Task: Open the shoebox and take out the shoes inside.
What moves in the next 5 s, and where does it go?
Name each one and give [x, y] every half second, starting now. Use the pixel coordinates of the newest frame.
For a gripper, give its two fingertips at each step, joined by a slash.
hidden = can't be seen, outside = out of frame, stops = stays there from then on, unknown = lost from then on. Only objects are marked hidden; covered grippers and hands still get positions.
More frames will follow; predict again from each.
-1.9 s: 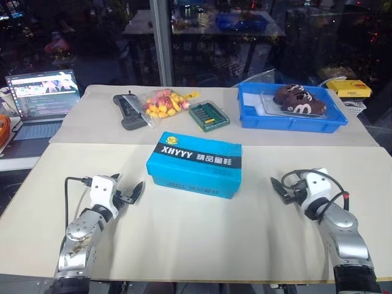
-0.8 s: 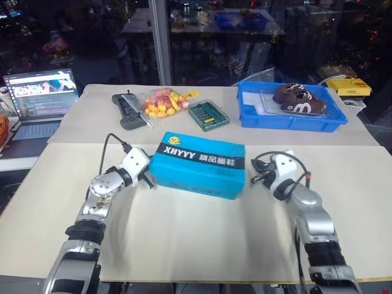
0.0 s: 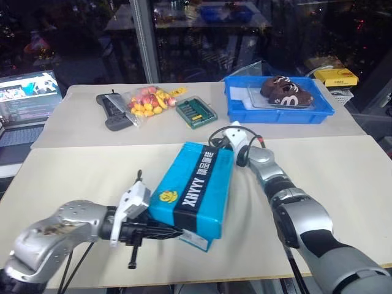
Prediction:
turquoise shoebox with hinged lid: [193, 195] [176, 186] [180, 184] [212, 197] [251, 190] [259, 190] [260, 190] [260, 190] [260, 190] [256, 188] [246, 180]
left gripper: [180, 230]/[184, 233] [110, 227]/[113, 230] [141, 156]/[142, 158] [177, 181]/[178, 183] [213, 181]/[214, 183] [189, 161]/[192, 169] [174, 144]/[178, 168] [165, 141]/[168, 174] [158, 144]/[161, 177] [156, 144]/[158, 176] [153, 142]/[155, 175]
right gripper: [211, 141]/[210, 143] [247, 154]/[246, 156] [239, 178]/[238, 180] [240, 176]/[238, 179] [267, 160]/[266, 162] [299, 157]/[298, 159] [303, 181]/[302, 183] [286, 164]/[285, 166] [287, 158]/[286, 159] [275, 164]/[274, 166] [236, 145]/[235, 148]

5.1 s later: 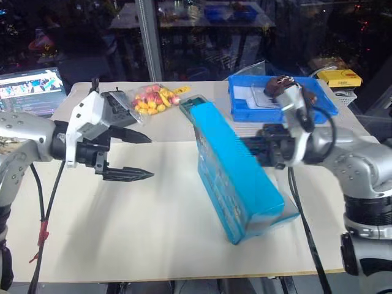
turquoise shoebox with hinged lid: [244, 179] [224, 201] [225, 202] [225, 202] [225, 202] [225, 202] [221, 190] [234, 184] [234, 184] [229, 184] [223, 184]
cream knitted baby shoe: hidden [254, 177] [254, 177] [254, 177] [254, 177] [254, 179] [251, 159] [257, 159] [266, 121] [321, 149] [317, 156]
cream knitted baby shoe: hidden [237, 198] [237, 198] [237, 198] [237, 198] [237, 198] [235, 186] [250, 184] [252, 184] [249, 184] [243, 182]
left gripper: [152, 142]/[154, 175] [151, 135]/[154, 170] [161, 139]/[163, 174] [170, 143]/[169, 177] [170, 142]/[171, 177] [168, 142]/[170, 176] [170, 140]/[171, 175] [170, 140]/[171, 175] [171, 140]/[172, 174] [176, 142]/[176, 176] [176, 142]/[175, 175]
right gripper: [228, 141]/[227, 145] [209, 167]/[208, 169] [244, 137]/[243, 143] [230, 144]/[229, 166] [230, 164]/[230, 182] [232, 174]/[231, 178] [241, 127]/[239, 132] [250, 149]/[247, 153] [271, 86]/[270, 89] [324, 125]/[326, 129] outside

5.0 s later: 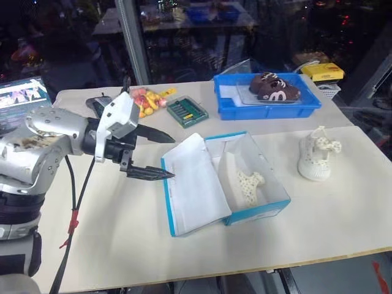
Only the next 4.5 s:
turquoise shoebox with hinged lid: [223, 184] [229, 184] [231, 184] [231, 184] [229, 183] [225, 182] [216, 181] [216, 181] [217, 181] [220, 181]
cream knitted baby shoe: [317, 156] [321, 160] [323, 161] [323, 161] [326, 161] [330, 162] [319, 158] [319, 158] [320, 159] [323, 160]
cream knitted baby shoe: [243, 182] [249, 183] [251, 184] [251, 184] [253, 162] [267, 122] [299, 123] [278, 148] [262, 152] [264, 153]
left gripper: [176, 142]/[175, 175] [177, 143]/[177, 176] [178, 143]/[178, 177] [177, 142]/[179, 175] [178, 142]/[179, 176] [179, 142]/[180, 175] [182, 143]/[182, 176] [177, 144]/[177, 177] [163, 146]/[168, 175] [116, 154]/[136, 167]
right gripper: outside [257, 165]/[262, 193] [254, 168]/[262, 193] [254, 176]/[262, 192] [266, 154]/[268, 163] [284, 113]/[284, 119] [312, 114]/[312, 119] [297, 134]/[297, 144] [298, 117]/[286, 141] [331, 171]/[321, 187]

